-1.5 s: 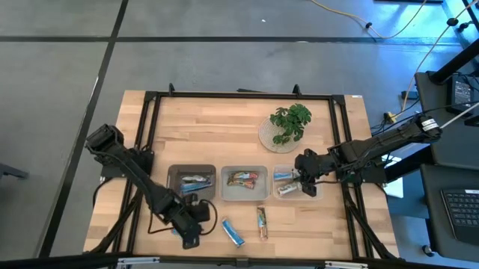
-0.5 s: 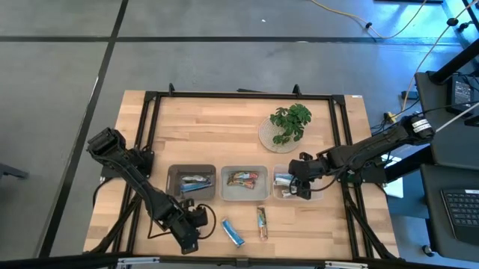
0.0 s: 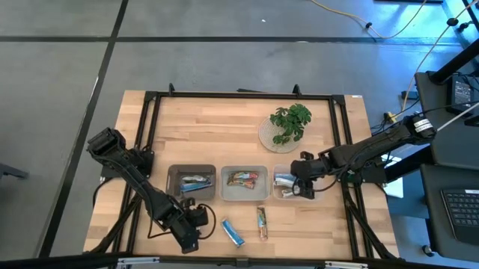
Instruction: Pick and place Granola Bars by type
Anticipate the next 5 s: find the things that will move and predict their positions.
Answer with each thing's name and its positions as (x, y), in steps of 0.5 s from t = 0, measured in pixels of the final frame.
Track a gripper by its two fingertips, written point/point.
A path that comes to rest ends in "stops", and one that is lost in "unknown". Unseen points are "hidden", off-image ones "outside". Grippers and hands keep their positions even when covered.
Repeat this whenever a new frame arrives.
robot's left gripper: (200, 225)/(201, 234) (203, 222)/(203, 231) (206, 219)/(205, 228) (206, 219)/(205, 228) (206, 217)/(206, 227) (207, 219)/(206, 229) (208, 223)/(208, 232) (207, 226)/(205, 239) (207, 226)/(206, 239) (208, 225)/(208, 239) (203, 225)/(204, 240)
robot's right gripper: (294, 184)/(294, 176) (296, 182)/(296, 174) (293, 186)/(292, 178) (296, 190)/(294, 182) (295, 177)/(294, 169) (294, 177)/(294, 168) (289, 178)/(289, 170) stops

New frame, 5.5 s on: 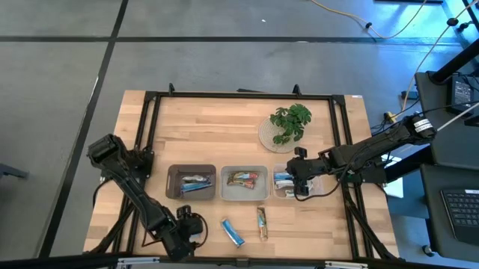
blue granola bar 1: (189, 235) hidden hidden hidden (209, 211) (235, 192) (247, 181) (248, 178) (248, 175) (248, 172) (249, 178)
robot's left gripper: (198, 228)/(199, 244) (192, 229)/(193, 244) (192, 228)/(192, 236) (195, 226)/(195, 231) (216, 205)/(217, 210) (245, 185)/(245, 190) (254, 179)/(254, 183) (254, 175)/(254, 178) (253, 174)/(253, 178) (255, 172)/(255, 175) (255, 180)/(255, 184)
robot's right gripper: (286, 179)/(286, 170) (285, 179)/(285, 170) (285, 179)/(285, 170) (283, 179)/(283, 170) (282, 183)/(281, 174) (281, 183)/(280, 174) (279, 174)/(279, 165) (269, 160)/(270, 151) (266, 152)/(267, 143) (266, 165)/(266, 157) (282, 174)/(282, 165)

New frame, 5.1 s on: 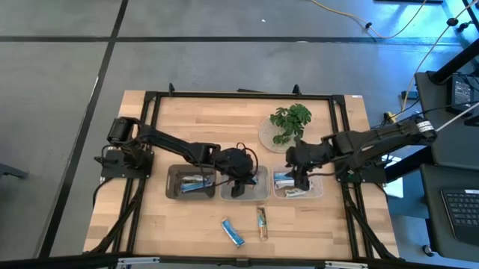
blue granola bar 1: (249, 179) (249, 182) (251, 189) (251, 193) stops
blue granola bar 2: (286, 176) (286, 176) (286, 176) (286, 176) hidden hidden hidden hidden hidden hidden (245, 186)
robot's left gripper: (256, 180)/(256, 183) (256, 181)/(256, 185) (256, 179)/(257, 187) (264, 175)/(264, 185) (259, 176)/(256, 188) (257, 181)/(254, 194) (257, 181)/(254, 193) (257, 181)/(254, 194) (257, 181)/(254, 194) (246, 176)/(242, 189) (236, 185)/(230, 198)
robot's right gripper: (285, 175)/(285, 167) (287, 179)/(289, 171) (287, 180)/(289, 172) (286, 179)/(288, 172) (285, 178)/(289, 172) (284, 179)/(289, 172) (285, 181)/(290, 174) (287, 179)/(289, 177) (290, 177)/(291, 176) (271, 178)/(271, 177) (249, 184)/(250, 182)

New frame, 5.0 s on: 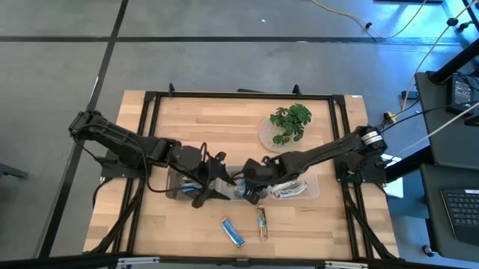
blue granola bar 2: (245, 186) (241, 190) (236, 188) (236, 188) (236, 188) (236, 188) (235, 188) (235, 187) (234, 187) hidden hidden
blue granola bar 3: (233, 232) (233, 232) (233, 232) (233, 232) (233, 232) (233, 232) (235, 227) (235, 226) (239, 219) (250, 206) (263, 193)
robot's left gripper: (236, 185)/(230, 198) (234, 186)/(228, 199) (231, 190)/(225, 203) (233, 185)/(230, 198) (234, 212)/(230, 223) (239, 236)/(235, 245) (235, 220)/(232, 227) (234, 222)/(233, 225) (238, 221)/(237, 224) (250, 204)/(249, 208) (267, 192)/(266, 196)
robot's right gripper: (249, 184)/(250, 182) (248, 191)/(249, 187) (256, 182)/(258, 176) (267, 178)/(266, 170) (267, 167)/(267, 159) (270, 177)/(269, 170) (267, 182)/(266, 174) (266, 197)/(265, 189) (265, 193)/(264, 185) (274, 197)/(273, 189) (280, 195)/(278, 183)

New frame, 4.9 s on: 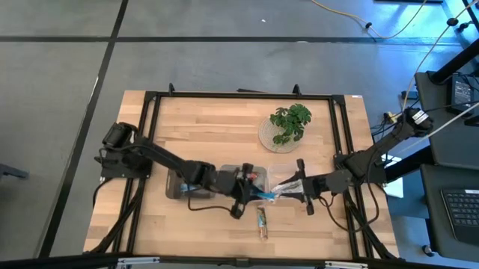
blue granola bar 3: (262, 195) (264, 186) (264, 184) (265, 185) (266, 185) (288, 183) (297, 183) (297, 186) (292, 187) (287, 188) (288, 188)
robot's left gripper: (264, 194)/(264, 197) (269, 186)/(268, 190) (269, 184)/(269, 188) (269, 184)/(269, 188) (269, 183)/(267, 191) (268, 185)/(265, 198) (266, 186)/(264, 198) (266, 187)/(263, 199) (265, 189)/(262, 201) (265, 190)/(263, 202) (259, 198)/(256, 210)
robot's right gripper: (280, 194)/(279, 185) (277, 196)/(275, 177) (270, 196)/(269, 180) (270, 190)/(269, 184) (270, 189)/(270, 184) (283, 185)/(283, 180) (296, 185)/(296, 181) (296, 188)/(296, 183) (296, 188)/(296, 184) (293, 186)/(293, 175) (287, 203)/(282, 192)

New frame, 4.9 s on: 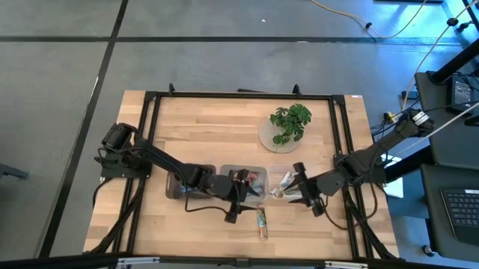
brown granola bar: (262, 223) (262, 223) (262, 223) (262, 223) (262, 223) (263, 222) (264, 222) (267, 221) hidden (284, 189) (284, 187)
robot's left gripper: (260, 196)/(257, 208) (253, 209)/(250, 221) (238, 226)/(234, 238) (239, 222)/(236, 234) (239, 220)/(237, 232) (239, 220)/(237, 232) (238, 220)/(237, 232) (237, 223)/(235, 235) (239, 222)/(235, 234) (239, 212)/(235, 225) (223, 176)/(220, 188)
robot's right gripper: (289, 202)/(285, 190) (278, 230)/(270, 219) (264, 225)/(257, 216) (263, 216)/(257, 207) (267, 222)/(258, 216) (267, 226)/(257, 222) (268, 225)/(262, 223) (265, 226)/(261, 224) (279, 213)/(276, 209) (286, 192)/(285, 187) (288, 182)/(287, 178)

